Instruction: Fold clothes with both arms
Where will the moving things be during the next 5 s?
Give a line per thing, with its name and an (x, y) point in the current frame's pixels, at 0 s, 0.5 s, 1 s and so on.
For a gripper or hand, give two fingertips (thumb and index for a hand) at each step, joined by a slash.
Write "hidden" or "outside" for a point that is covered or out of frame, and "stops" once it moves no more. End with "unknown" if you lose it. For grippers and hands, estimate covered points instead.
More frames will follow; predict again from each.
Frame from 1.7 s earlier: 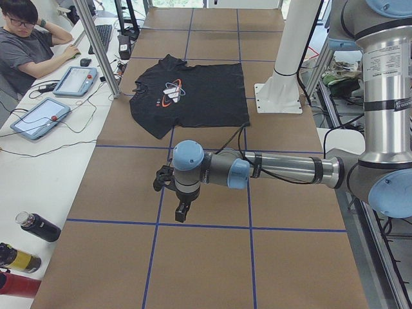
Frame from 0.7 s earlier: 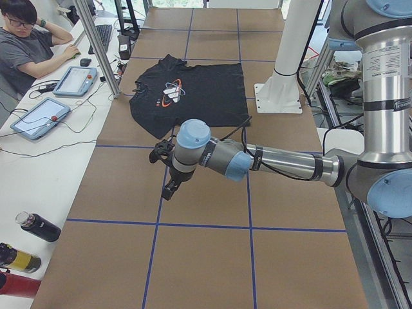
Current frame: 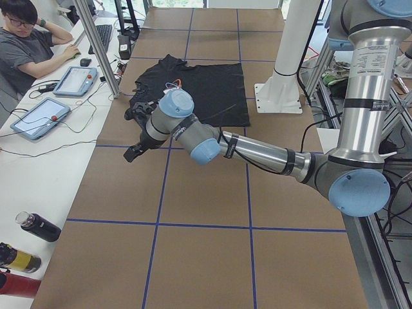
robot's left gripper: (130, 160)/(149, 148) (131, 145)/(149, 134) (143, 138)/(160, 126) stops
robot's right gripper: (201, 0)/outside (194, 0)/outside (182, 15)/(181, 11) (171, 41)/(172, 37) (169, 52)/(169, 48) (170, 56)/(170, 52) (169, 57)/(169, 54) (168, 56)/(168, 55) (164, 53)/(164, 53) (159, 61)/(159, 61) (156, 72)/(156, 72)

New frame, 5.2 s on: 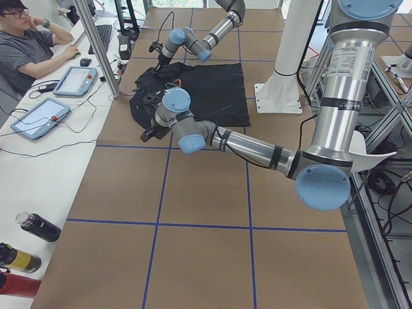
robot's left gripper: (146, 139)/(162, 127) (145, 138)/(161, 126) (142, 132)/(152, 118) (150, 129)/(155, 115) (155, 135)/(156, 121) (156, 140)/(156, 129) (156, 138)/(156, 131) (156, 135)/(156, 134) (156, 131)/(156, 131) (153, 120)/(153, 119) (151, 105)/(151, 105)
robot's right gripper: (155, 75)/(155, 75) (154, 78)/(156, 76) (155, 69)/(159, 62) (166, 45)/(168, 38) (176, 24)/(175, 19) (181, 17)/(179, 12) stops

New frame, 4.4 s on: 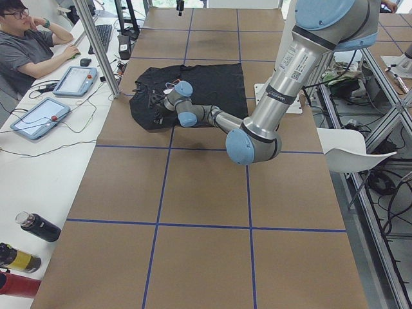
human hand on the left: (32, 28)/(29, 19) (32, 28)/(29, 19) (32, 28)/(29, 19) (32, 28)/(29, 19) (32, 28)/(29, 19) (32, 28)/(29, 19) (32, 28)/(29, 19) (42, 45)/(42, 43) (50, 59)/(54, 62) (51, 60)/(57, 63) (52, 61)/(60, 64)
robot's left gripper: (154, 122)/(154, 122) (151, 107)/(151, 106) (153, 101)/(153, 101) (156, 97)/(156, 96) (162, 93)/(165, 83) (176, 90)/(182, 78) (188, 100)/(194, 87) (211, 111)/(214, 99) (231, 121)/(233, 108) (243, 126)/(244, 113) (247, 125)/(247, 118)
robot's right gripper: (180, 17)/(178, 11) (180, 17)/(178, 11) (180, 16)/(178, 11) (180, 16)/(178, 11) (179, 15)/(178, 11) (185, 22)/(186, 17) (204, 29)/(206, 25) (219, 39)/(220, 34) (228, 49)/(228, 44) (230, 51)/(230, 46) (230, 51)/(230, 46)

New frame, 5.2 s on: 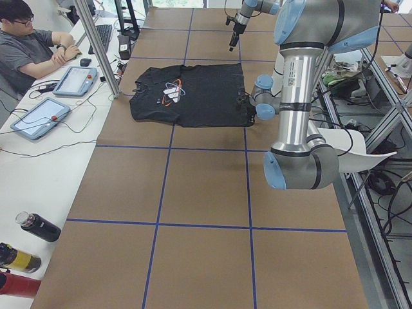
robot's left gripper: (247, 126)/(247, 119) (248, 127)/(248, 121) (247, 124)/(247, 124) (247, 122)/(247, 122) (247, 123)/(247, 122) (247, 123)/(247, 123) (246, 123)/(246, 122) (246, 123)/(246, 122) (246, 121)/(246, 121) (237, 110)/(237, 110) (230, 93)/(230, 92)
robot's right gripper: (230, 51)/(230, 46) (231, 51)/(230, 46) (231, 52)/(230, 46) (231, 54)/(231, 49) (235, 61)/(235, 56) (237, 65)/(236, 61) (238, 65)/(238, 63) (239, 65)/(239, 64) (239, 64)/(239, 64) (230, 54)/(230, 54) (230, 45)/(230, 45)

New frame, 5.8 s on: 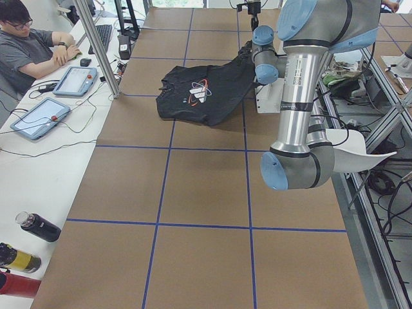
black printed T-shirt: (207, 90) (201, 91) (196, 92) (192, 92) (189, 93) (187, 94) stops
human hand on the left: (53, 61)/(62, 65) (53, 61)/(62, 65) (46, 45)/(50, 46) (39, 27)/(37, 26) (35, 15)/(30, 12) (37, 12)/(32, 7) (38, 10)/(33, 4) (38, 9)/(32, 3) stops
robot's left gripper: (257, 81)/(257, 81) (232, 86)/(232, 86) (203, 88)/(203, 87) (185, 92)/(185, 92) (169, 99)/(169, 99) (159, 109)/(159, 109) (156, 114)/(156, 113) (153, 111)/(154, 109) (157, 112)/(163, 101) (175, 118)/(181, 106) (195, 124)/(199, 111)
robot's right gripper: (254, 39)/(254, 39) (229, 38)/(229, 38) (203, 43)/(204, 43) (190, 46)/(190, 46) (182, 48)/(182, 48) (178, 52)/(179, 51) (178, 52)/(178, 52) (174, 53)/(175, 51) (172, 54)/(174, 47) stops

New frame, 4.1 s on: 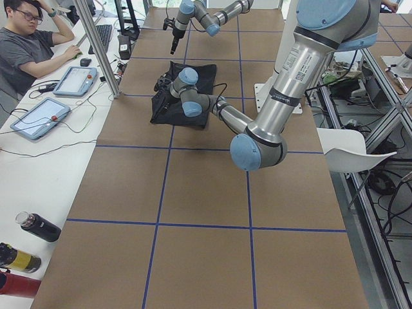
black printed T-shirt: (185, 95) (185, 95) (185, 95) (185, 95) (185, 95) (184, 95) (182, 96) (173, 102) (164, 107) (163, 109) (162, 111)
human hand on the left: (38, 7)/(32, 2) (37, 7)/(31, 2) (35, 7)/(29, 2) (32, 8)/(27, 3) (31, 10)/(26, 5) (31, 11)/(25, 6) stops
robot's left gripper: (161, 113)/(168, 101) (182, 120)/(188, 107) (197, 125)/(201, 112) (198, 129)/(202, 118) (198, 127)/(201, 119) (199, 121)/(200, 121) (193, 123)/(193, 123) (160, 128)/(160, 128) (131, 129)/(131, 129) (122, 131)/(126, 128) (125, 135)/(136, 125)
robot's right gripper: (172, 54)/(174, 46) (173, 53)/(175, 45) (173, 53)/(175, 45) (173, 53)/(175, 45) (173, 53)/(175, 45) (173, 53)/(175, 45) (173, 53)/(175, 45) (174, 54)/(175, 46) (174, 55)/(176, 47) (175, 57)/(177, 50) (168, 70)/(172, 63)

